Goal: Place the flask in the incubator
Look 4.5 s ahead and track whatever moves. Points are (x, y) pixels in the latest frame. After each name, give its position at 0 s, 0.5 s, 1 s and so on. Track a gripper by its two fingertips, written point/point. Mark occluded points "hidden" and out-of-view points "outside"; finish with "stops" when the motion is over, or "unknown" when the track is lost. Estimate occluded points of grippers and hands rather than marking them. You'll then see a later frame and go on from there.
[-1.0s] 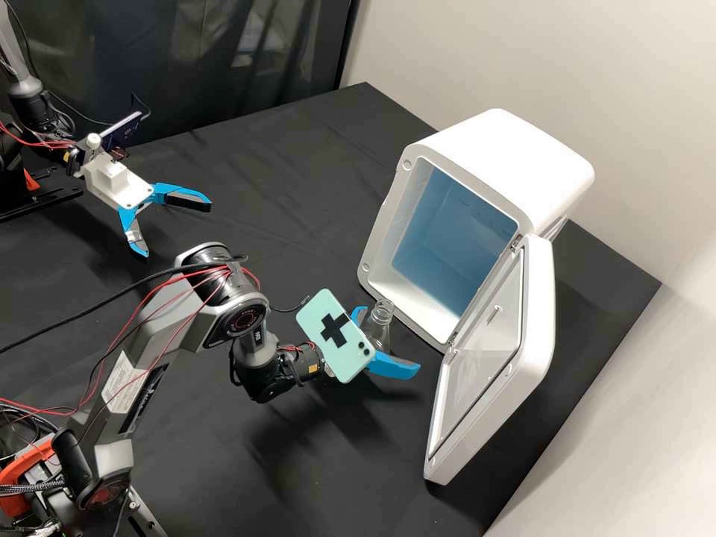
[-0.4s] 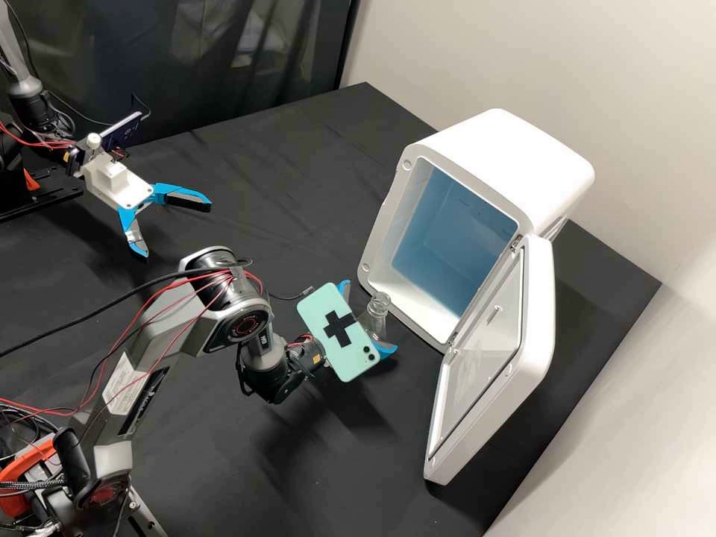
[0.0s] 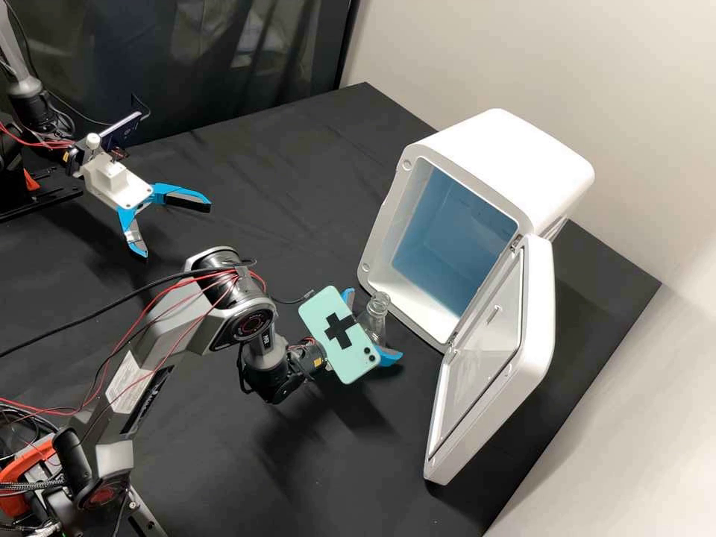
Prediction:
clear glass flask: (374, 321) (374, 321) (374, 321) (374, 321) (374, 321) (374, 319) (380, 313) (396, 304) (413, 295) (423, 290)
right gripper: (354, 289)/(403, 356) (361, 296)/(409, 362) (366, 293)/(409, 355) (371, 291)/(409, 341) (370, 297)/(397, 334) (370, 299)/(396, 332) (376, 295)/(402, 326) (392, 286)/(418, 316) (408, 277)/(433, 306) (417, 272)/(443, 300)

